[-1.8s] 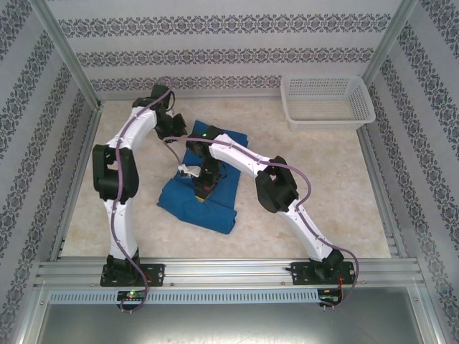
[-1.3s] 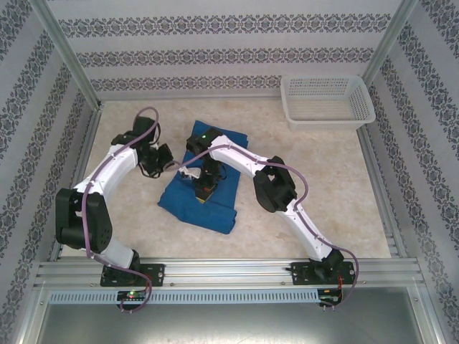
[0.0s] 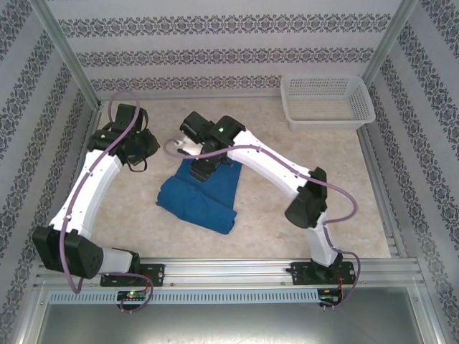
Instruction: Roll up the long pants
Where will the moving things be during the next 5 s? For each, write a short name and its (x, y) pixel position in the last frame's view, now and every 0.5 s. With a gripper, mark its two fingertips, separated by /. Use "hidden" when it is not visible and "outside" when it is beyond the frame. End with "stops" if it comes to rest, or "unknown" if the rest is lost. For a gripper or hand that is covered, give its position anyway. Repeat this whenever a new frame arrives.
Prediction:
robot's left gripper: (150, 150)/(151, 148) (167, 142)/(167, 142) (164, 174)/(164, 174) (161, 176)/(161, 176) (176, 197)/(176, 197) (181, 191)/(181, 191) (181, 194)/(181, 194) (181, 174)/(184, 173) (162, 143)/(184, 127) (153, 147)/(174, 131) (154, 149)/(175, 133)
robot's right gripper: (200, 175)/(208, 163) (210, 223)/(210, 223) (229, 197)/(230, 196) (222, 207)/(222, 207) (218, 207)/(219, 207) (227, 207)/(228, 207) (229, 210)/(229, 210) (208, 198)/(224, 188) (206, 217)/(218, 197) (202, 229)/(210, 208) (203, 221)/(205, 212)

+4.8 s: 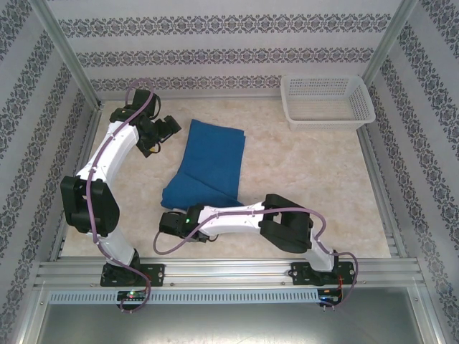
blue long pants: (207, 177) (207, 176) (206, 175) (205, 175) (203, 175) (205, 173) (205, 172) (205, 172) (205, 171) (206, 169) (207, 167)
robot's left gripper: (155, 149)/(175, 133) (152, 150)/(173, 134) (152, 150)/(173, 134) (151, 154)/(171, 138) (151, 155)/(171, 138) (162, 151)/(165, 148) (173, 168)/(173, 168) (185, 178)/(185, 178) (192, 171)/(192, 171) (193, 170)/(193, 170) (194, 167)/(194, 167)
robot's right gripper: (202, 228)/(207, 211) (205, 210)/(206, 210) (198, 210)/(198, 209) (200, 191)/(200, 190) (203, 184)/(204, 184) (211, 177)/(211, 177) (211, 178)/(212, 178) (211, 178)/(212, 178) (213, 179)/(213, 178) (214, 165)/(216, 163) (219, 194)/(219, 194)

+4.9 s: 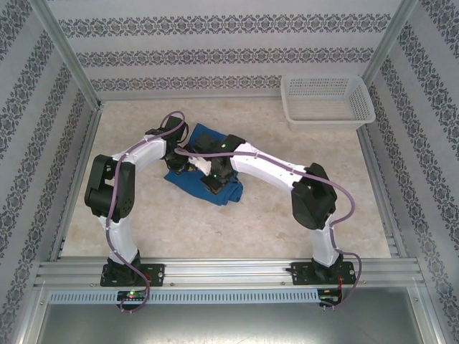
blue long pants: (207, 167) (208, 166) (208, 163) (207, 160) (208, 157) (209, 153) (202, 174) (199, 174) (198, 173) (194, 174) (190, 175)
robot's left gripper: (194, 167)/(194, 167) (193, 167)/(194, 167) (190, 164)/(190, 164) (189, 163)/(189, 163) (189, 163)/(189, 163) (188, 156)/(188, 156) (176, 135)/(176, 135) (174, 142)/(174, 142) (171, 142)/(171, 142) (180, 146)/(181, 146) (181, 155)/(181, 155)
robot's right gripper: (213, 188)/(214, 188) (226, 192)/(227, 192) (205, 206)/(217, 189) (206, 206)/(210, 187) (202, 186)/(205, 169) (208, 177)/(209, 174) (200, 187)/(201, 184) (205, 176)/(207, 174) (204, 175)/(207, 173) (192, 193)/(194, 191) (200, 174)/(202, 173)

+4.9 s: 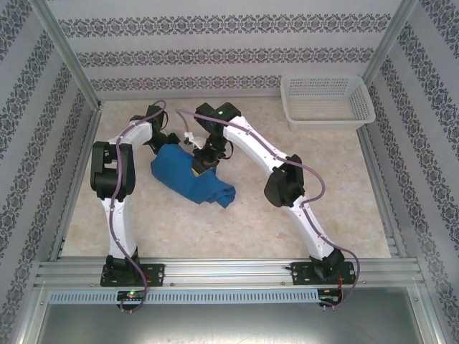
blue long pants: (191, 175) (189, 176) (187, 175) (195, 185) (204, 197) (195, 206) (186, 216) (187, 210) (209, 177) (230, 151) (222, 159)
robot's left gripper: (182, 156)/(182, 156) (172, 134)/(172, 134) (166, 143)/(166, 143) (168, 147)/(168, 147) (165, 138)/(165, 138) (171, 152)/(171, 152) (183, 155)/(183, 155) (184, 155)/(184, 155) (180, 128)/(180, 128) (180, 133)/(180, 133) (181, 151)/(181, 151)
robot's right gripper: (198, 175)/(200, 174) (195, 179)/(197, 179) (194, 177)/(196, 177) (198, 177)/(200, 176) (207, 198)/(209, 195) (206, 207)/(207, 203) (186, 216)/(187, 213) (195, 216)/(196, 212) (223, 168)/(224, 165) (238, 149)/(241, 147) (222, 174)/(224, 172)

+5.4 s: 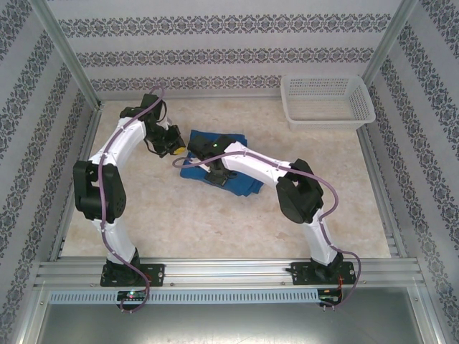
blue long pants: (221, 163) (220, 174) (218, 182) (212, 180) (210, 179) (211, 178) (214, 176) (215, 175) (216, 172) (219, 160) (219, 152)
robot's left gripper: (184, 150)/(184, 150) (192, 149)/(192, 149) (193, 164)/(193, 164) (194, 165)/(194, 165) (194, 164)/(194, 164) (194, 164)/(194, 164) (194, 165)/(194, 165) (195, 164)/(195, 164) (195, 164)/(195, 164) (194, 162)/(194, 162) (193, 160)/(193, 160)
robot's right gripper: (222, 178)/(224, 175) (219, 189)/(221, 186) (218, 189)/(220, 186) (213, 178)/(215, 175) (214, 175)/(216, 174) (215, 173)/(223, 170) (204, 161)/(215, 146) (205, 210)/(210, 190) (208, 195)/(212, 178) (213, 174)/(216, 161) (216, 161)/(217, 158)

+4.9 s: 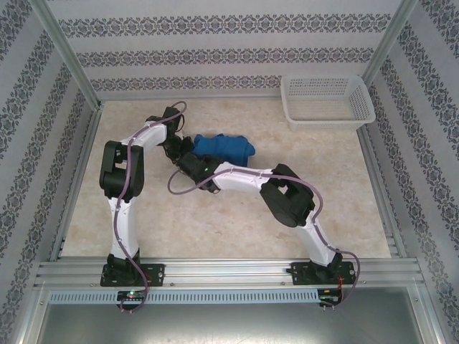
blue long pants: (220, 154) (216, 143) (216, 142) (243, 110) (283, 70) (318, 69) (337, 84) (326, 90) (323, 101) stops
robot's left gripper: (193, 160)/(193, 160) (195, 155)/(195, 155) (194, 157)/(194, 157) (194, 157)/(194, 157) (194, 154)/(194, 154) (194, 154)/(194, 154) (194, 154)/(194, 154) (193, 154)/(193, 154) (187, 157)/(200, 150) (175, 137)/(195, 127) (120, 162)/(147, 157)
robot's right gripper: (215, 164)/(216, 161) (225, 137)/(227, 134) (224, 144)/(226, 142) (253, 112)/(257, 112) (293, 78)/(295, 79) (325, 80)/(327, 82) (340, 92)/(340, 95) (329, 95)/(329, 98) (331, 79)/(329, 94) (311, 69)/(328, 81) (310, 161)/(336, 166)

